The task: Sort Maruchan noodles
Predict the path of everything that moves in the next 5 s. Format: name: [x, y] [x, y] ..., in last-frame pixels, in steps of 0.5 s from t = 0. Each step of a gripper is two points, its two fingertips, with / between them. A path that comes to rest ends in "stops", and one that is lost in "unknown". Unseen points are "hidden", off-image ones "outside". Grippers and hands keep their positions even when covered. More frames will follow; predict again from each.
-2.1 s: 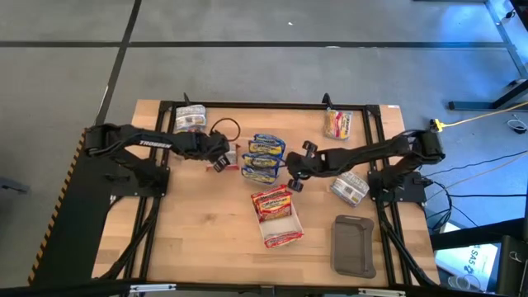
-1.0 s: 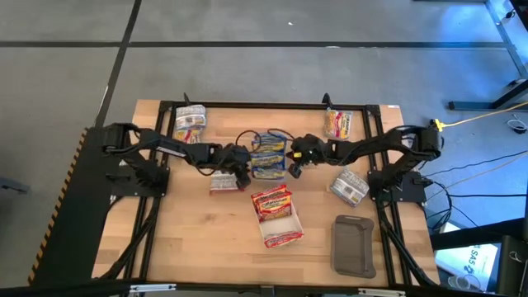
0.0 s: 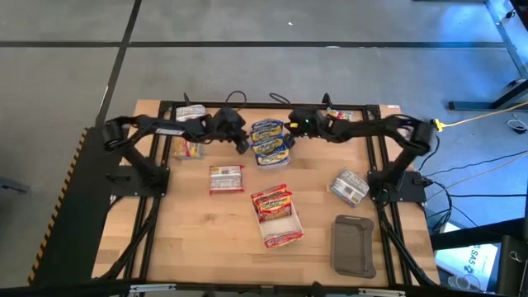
red noodle packet: [226, 180] [226, 180] [226, 180] [227, 178] [228, 174] [229, 173] [231, 178] [231, 191] [245, 203] [250, 207] [253, 204]
robot's left gripper: [247, 134]/[250, 137] [233, 159]/[235, 163] [241, 169]/[244, 179] [228, 183]/[229, 194] [227, 177]/[228, 187] [229, 179]/[229, 180] [231, 186]/[231, 186] [226, 198]/[226, 198] [244, 209]/[244, 209] [249, 209]/[249, 209] [250, 198]/[250, 205]
robot's right gripper: [283, 125]/[283, 125] [287, 161]/[287, 161] [284, 185]/[287, 172] [283, 188]/[287, 171] [282, 186]/[287, 169] [282, 186]/[287, 169] [283, 190]/[286, 172] [277, 198]/[277, 179] [265, 210]/[261, 189] [259, 215]/[255, 199] [264, 201]/[263, 194]

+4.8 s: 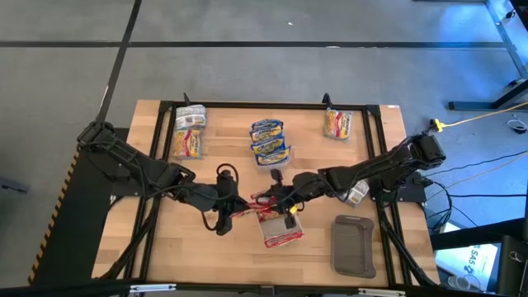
red noodle packet: [250, 207] [257, 200] [262, 196] [266, 199] [275, 209] [276, 210] stops
robot's left gripper: [250, 204]/[250, 207] [256, 189]/[257, 203] [259, 191]/[260, 204] [258, 196]/[259, 202] [270, 209]/[271, 215] [272, 212]/[274, 218] [270, 214]/[271, 221] [269, 210]/[270, 222] [241, 230]/[243, 241] [249, 210]/[254, 219] [245, 201]/[250, 209]
robot's right gripper: [259, 208]/[257, 201] [266, 199]/[266, 193] [265, 199]/[265, 192] [275, 205]/[273, 192] [307, 218]/[307, 200] [313, 221]/[316, 205] [310, 221]/[312, 205] [306, 221]/[309, 206] [299, 224]/[299, 211] [294, 222]/[294, 215] [293, 220]/[293, 214]

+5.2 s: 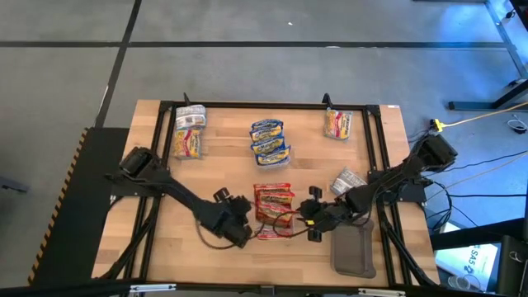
silver-grey noodle packet: [350, 188] [350, 188] [350, 188] [348, 179] [348, 173] [348, 172] [347, 173] [331, 181] [323, 188] [317, 198] [309, 208]
robot's left gripper: [240, 204]/[245, 213] [244, 223]/[248, 234] [244, 224]/[248, 234] [245, 223]/[248, 233] [246, 221]/[250, 232] [246, 221]/[250, 232] [246, 221]/[249, 232] [246, 221]/[249, 232] [247, 223]/[250, 234] [252, 226]/[255, 237] [254, 227]/[258, 241]
robot's right gripper: [296, 219]/[296, 213] [335, 189]/[341, 180] [332, 195]/[345, 182] [335, 184]/[346, 172] [338, 176]/[344, 171] [339, 174]/[341, 172] [340, 176]/[340, 176] [322, 187]/[322, 187] [317, 194]/[317, 194] [316, 199]/[316, 199] [316, 202]/[317, 202]

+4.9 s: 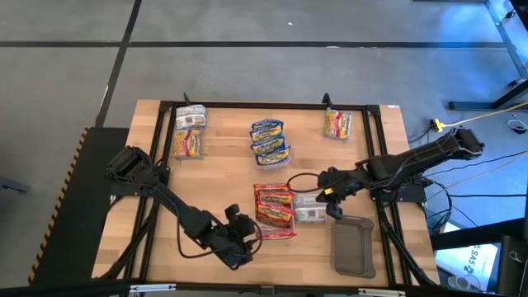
box of red noodle packets: [274, 212] [274, 212] [274, 212] [274, 212] [274, 212] [274, 212] [274, 212] [274, 209] [275, 205] [275, 200] [276, 200]
red noodle packet: [275, 214] [275, 214] [275, 214] [275, 214] [275, 214] [275, 214] [275, 214] [275, 210] [276, 206] [276, 201] [276, 200]
silver-grey noodle packet: [309, 208] [309, 208] [308, 210] [309, 212] [310, 216] [312, 221] [313, 233] [314, 237] [314, 240] [314, 242] [311, 247]
robot's left gripper: [255, 226]/[259, 239] [251, 234]/[253, 248] [249, 239]/[251, 254] [250, 237]/[252, 252] [250, 237]/[252, 252] [250, 238]/[252, 252] [248, 246]/[251, 261] [257, 263]/[259, 278] [271, 237]/[276, 249] [271, 246]/[275, 259] [271, 251]/[274, 264]
robot's right gripper: [316, 201]/[316, 201] [312, 203]/[315, 192] [306, 212]/[308, 195] [308, 214]/[308, 205] [309, 210]/[309, 207] [309, 208]/[309, 208] [311, 222]/[311, 222] [312, 231]/[312, 231] [308, 233]/[308, 233] [318, 235]/[317, 227] [315, 243]/[317, 228]

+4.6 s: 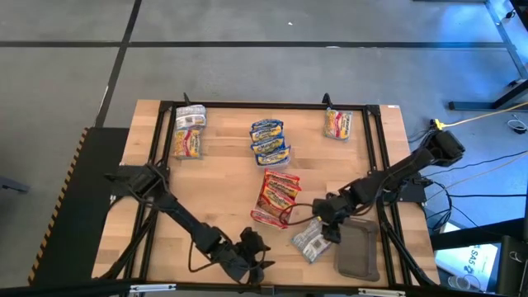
silver-grey noodle packet: [314, 243] [310, 249] [308, 254] [308, 258] [308, 261] [301, 260] [290, 257] [289, 258] [285, 258] [279, 257] [280, 258]
robot's left gripper: [271, 250]/[275, 262] [271, 250]/[274, 263] [270, 254]/[273, 267] [281, 263]/[282, 278] [280, 262]/[281, 277] [277, 267]/[277, 283] [276, 268]/[277, 284] [276, 269]/[277, 284] [277, 267]/[277, 283] [262, 262]/[263, 277] [266, 253]/[267, 267]
robot's right gripper: [321, 233]/[322, 222] [311, 244]/[315, 230] [301, 250]/[303, 237] [312, 260]/[311, 245] [317, 270]/[314, 259] [305, 263]/[305, 262] [286, 258]/[285, 257] [302, 266]/[302, 265] [288, 259]/[288, 258] [296, 249]/[296, 248] [297, 264]/[297, 250]

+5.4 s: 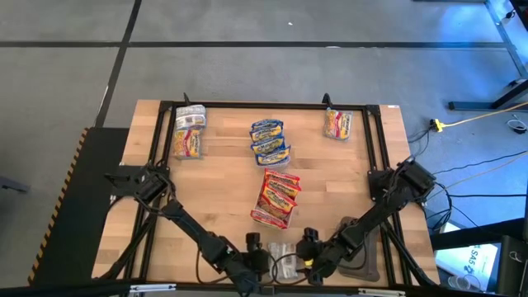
robot's left gripper: [272, 254]/[272, 268] [281, 258]/[277, 271] [284, 256]/[278, 269] [268, 258]/[267, 273] [257, 257]/[253, 270] [264, 251]/[259, 261] [275, 252]/[270, 261] [277, 257]/[272, 266] [278, 259]/[273, 268] [278, 256]/[274, 265] [277, 254]/[274, 263]
robot's right gripper: [294, 269]/[294, 249] [293, 270]/[292, 253] [286, 271]/[283, 253] [293, 268]/[291, 251] [293, 270]/[293, 253] [289, 273]/[289, 256] [288, 275]/[287, 258] [287, 281]/[284, 264] [284, 284]/[280, 268] [278, 283]/[278, 270] [277, 280]/[279, 275]

